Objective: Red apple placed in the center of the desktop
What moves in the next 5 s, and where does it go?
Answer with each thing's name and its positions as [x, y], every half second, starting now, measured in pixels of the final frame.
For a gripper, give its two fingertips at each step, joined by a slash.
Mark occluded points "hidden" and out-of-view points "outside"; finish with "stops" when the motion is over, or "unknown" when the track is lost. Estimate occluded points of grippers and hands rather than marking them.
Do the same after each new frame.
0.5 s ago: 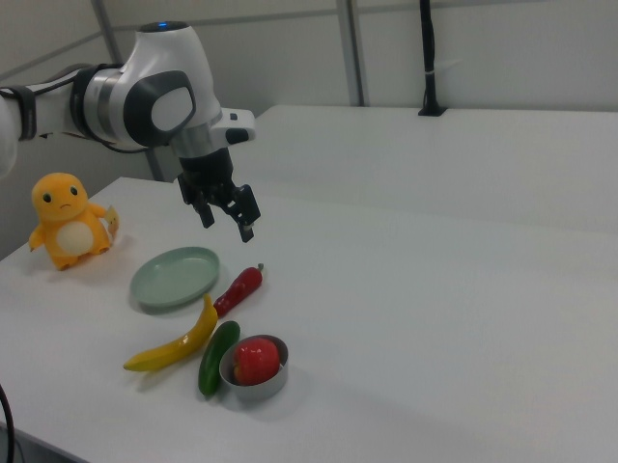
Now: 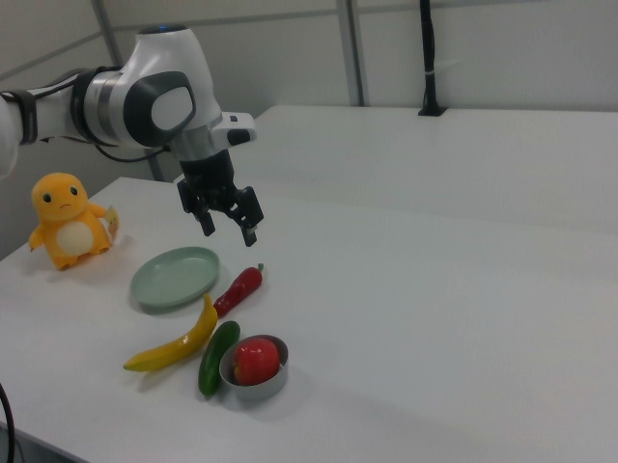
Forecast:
red apple: [256, 362] [256, 362] [256, 362] [256, 362] [256, 362] [256, 362] [256, 357] [256, 350] [256, 342] [274, 327] [297, 308]
gripper: [252, 244]/[214, 235] [255, 244]/[217, 234] [258, 244]/[221, 234] [257, 269]/[219, 260] [276, 312]/[230, 310] [283, 344]/[237, 344] [280, 354]/[234, 356] [279, 361]/[245, 363] [278, 355]/[244, 357] [287, 306]/[254, 310] [321, 292]/[290, 294]

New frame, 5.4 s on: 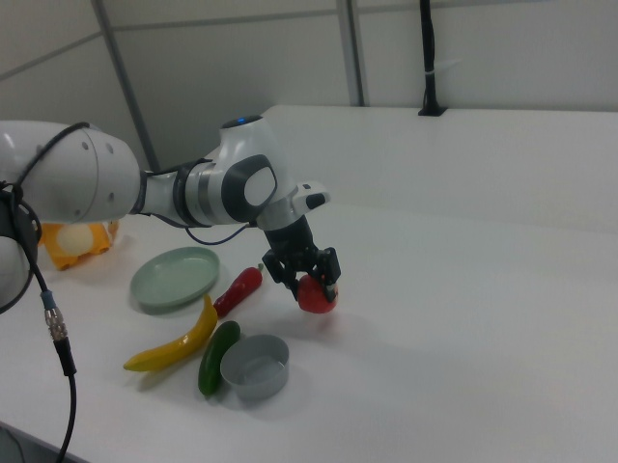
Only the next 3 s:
gripper: [332, 300]/[304, 300] [337, 301]/[302, 300] [338, 300]/[301, 298] [341, 285]/[303, 284] [321, 254]/[284, 246] [268, 233]/[232, 221] [258, 238]/[221, 228]

